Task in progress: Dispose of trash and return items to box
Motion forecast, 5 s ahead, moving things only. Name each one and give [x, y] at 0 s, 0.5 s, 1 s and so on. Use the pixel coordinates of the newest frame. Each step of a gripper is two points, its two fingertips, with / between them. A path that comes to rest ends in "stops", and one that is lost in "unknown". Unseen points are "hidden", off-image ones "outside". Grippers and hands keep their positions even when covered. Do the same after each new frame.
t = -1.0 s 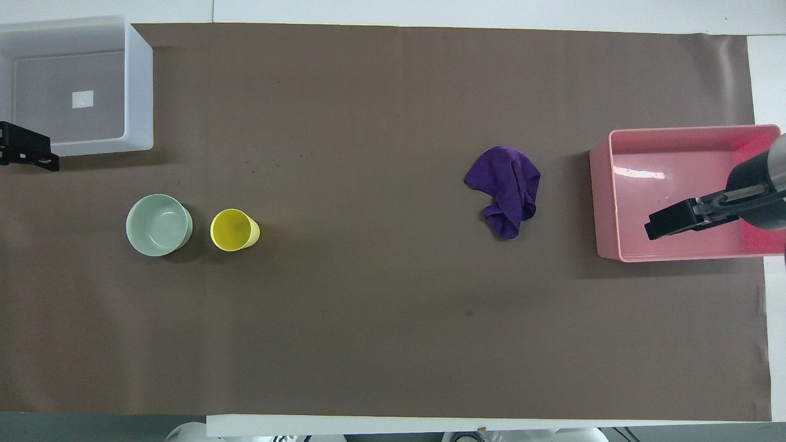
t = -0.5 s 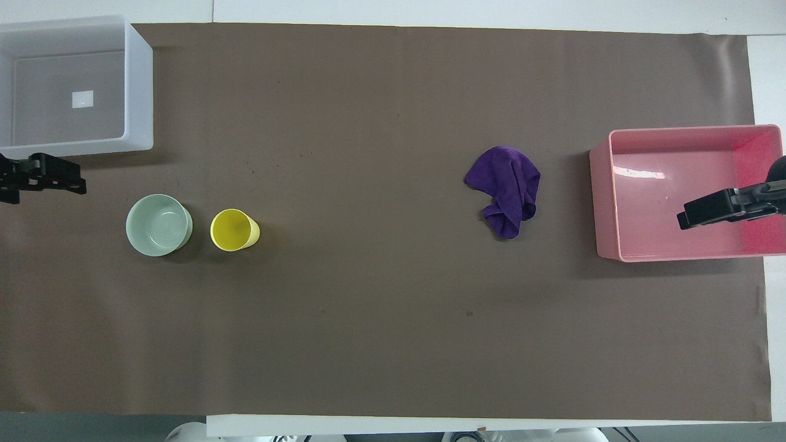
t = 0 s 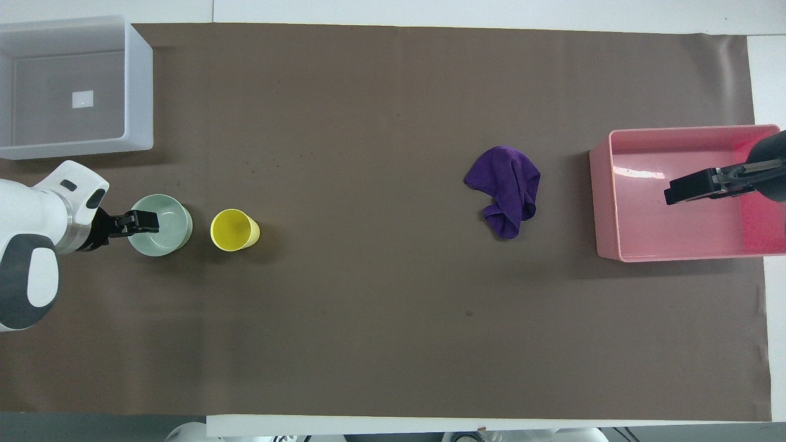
pale green bowl: [160, 226] [158, 217] [127, 166] [80, 95] [84, 77] [88, 81] stops
yellow cup: [235, 230] [235, 230] [235, 230] [235, 230] [235, 230] [235, 230] [235, 230] [235, 230] [235, 229] [207, 202] [128, 128]
purple cloth: [505, 189] [505, 189] [505, 189] [505, 189] [505, 189] [505, 189] [532, 164] [626, 165] [690, 192] [672, 207] [661, 207]
robot's left gripper: [150, 225]/[104, 237] [158, 220]/[135, 228] [102, 186]/[101, 187] [49, 103]/[48, 104] [68, 91]/[67, 92] [80, 94]/[56, 110] [61, 96]/[5, 115] [204, 201]/[152, 207] [225, 234]/[204, 238] [216, 227]/[214, 228] [113, 147]/[111, 148]
robot's right gripper: [730, 190]/[670, 197] [697, 164]/[641, 171] [636, 151]/[586, 158] [570, 157]/[524, 165] [531, 170]/[496, 176] [511, 179]/[508, 179] [538, 156]/[534, 156] [660, 149]/[655, 149] [715, 189]/[710, 189] [694, 197]/[679, 199] [717, 184]/[671, 189]

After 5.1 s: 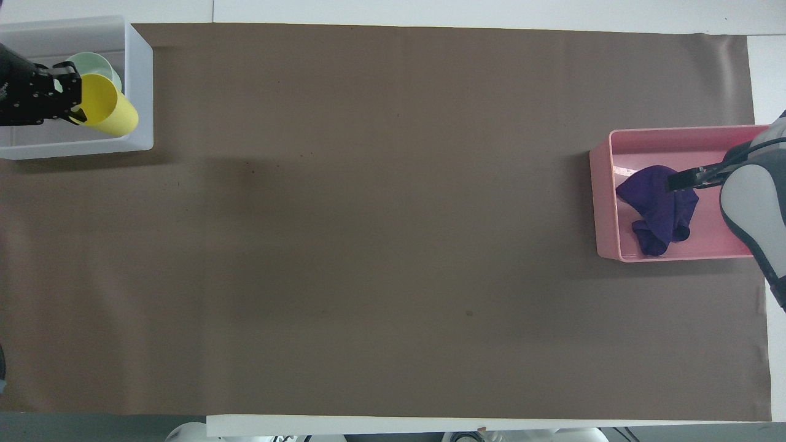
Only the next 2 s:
yellow cup: [104, 106] [62, 68] [84, 78] stops
robot's left gripper: [76, 114]/[74, 116] [29, 74]/[27, 76] [73, 91]/[70, 93] [55, 82]/[14, 101] [57, 153]/outside
robot's right gripper: [715, 179]/[668, 186] [703, 175]/[652, 182] [723, 199]/[665, 209] [742, 243]/[680, 258] [734, 243]/[672, 259]

